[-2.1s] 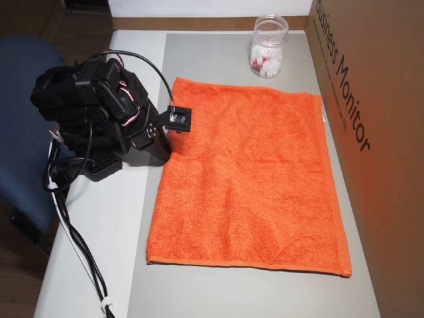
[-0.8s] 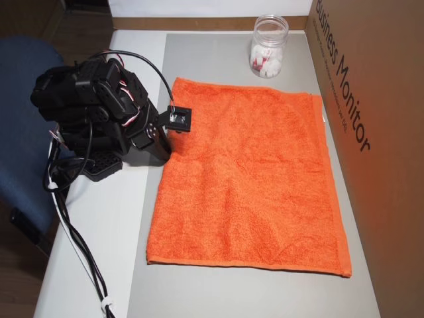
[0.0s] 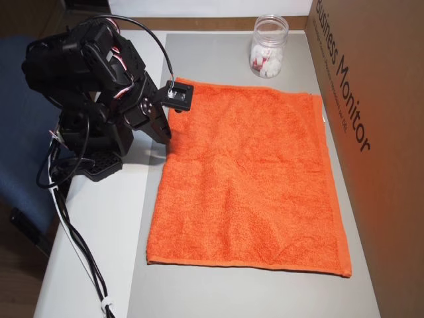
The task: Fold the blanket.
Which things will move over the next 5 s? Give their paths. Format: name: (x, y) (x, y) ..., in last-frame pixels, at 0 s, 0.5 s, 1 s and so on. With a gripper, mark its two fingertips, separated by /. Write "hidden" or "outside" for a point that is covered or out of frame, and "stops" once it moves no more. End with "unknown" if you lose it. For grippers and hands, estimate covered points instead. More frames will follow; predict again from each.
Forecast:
black robot gripper: (166, 143)/(170, 138) (162, 152)/(167, 146) (143, 172)/(150, 166) (111, 198)/(139, 182) (112, 218)/(143, 200) (122, 237)/(150, 219) (131, 256)/(158, 237) (136, 259)/(161, 239) (140, 263)/(164, 242) (145, 261)/(165, 245) (150, 255)/(163, 245)

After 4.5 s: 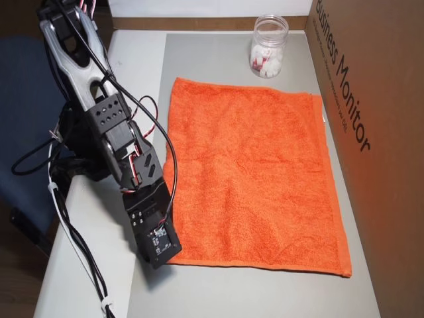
orange towel: (246, 178) (247, 177) (248, 177) (249, 176) (252, 177) (257, 176) (265, 174) (271, 170) (276, 166) (279, 159) (279, 152)
black robot gripper: (145, 261)/(165, 244) (150, 256)/(163, 245) (154, 250)/(161, 245) (156, 245)/(164, 239) (162, 234)/(170, 228) (180, 213)/(189, 203) (207, 182)/(214, 171) (238, 156)/(243, 144) (268, 130)/(271, 118) (290, 101)/(290, 90) (299, 85)/(298, 75)

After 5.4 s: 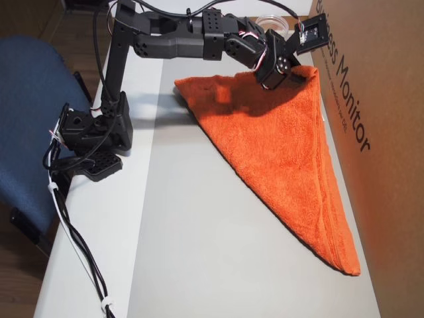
black robot gripper: (306, 81)/(304, 71) (310, 82)/(307, 73) (308, 87)/(305, 79) (306, 92)/(303, 85) (306, 95)/(301, 86) (307, 93)/(299, 82) (305, 87)/(296, 76) (300, 79)/(292, 67) (294, 70)/(288, 58) (278, 69)/(275, 54) (254, 72)/(255, 52)

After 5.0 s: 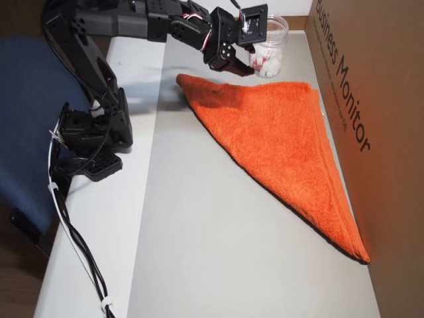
black robot gripper: (254, 72)/(255, 52) (219, 82)/(224, 66) (193, 87)/(204, 75) (181, 106)/(192, 93) (185, 109)/(189, 91) (186, 91)/(196, 95) (180, 84)/(192, 83) (178, 88)/(194, 86) (182, 97)/(197, 95) (182, 96)/(193, 94) (182, 95)/(188, 94)

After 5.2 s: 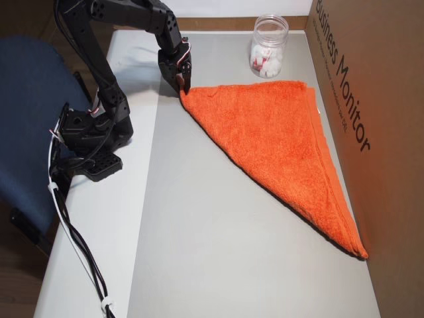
orange towel: (282, 147) (275, 144) (267, 140) (257, 136) (257, 135) (262, 133) (269, 134) (275, 140) (279, 152) (284, 164) (291, 176)
black robot gripper: (182, 95)/(187, 93) (176, 88)/(181, 87) (169, 79)/(174, 79) (163, 65)/(167, 64) (181, 58)/(182, 52) (208, 38)/(206, 31) (243, 34)/(240, 26) (272, 59)/(270, 49) (289, 108)/(287, 97) (306, 158)/(304, 145) (325, 194)/(323, 180)

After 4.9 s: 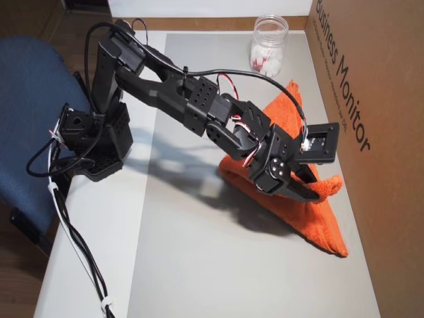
orange towel: (288, 174) (302, 186) (303, 187) (303, 189) (304, 190) (302, 192) stops
black robot gripper: (319, 197)/(317, 184) (347, 182)/(346, 166) (349, 182)/(349, 167) (351, 183)/(352, 168) (353, 183)/(354, 169) (341, 207)/(340, 195) (346, 201)/(342, 180) (344, 198)/(340, 174) (334, 195)/(330, 176) (305, 187)/(307, 181) (288, 165)/(290, 160)

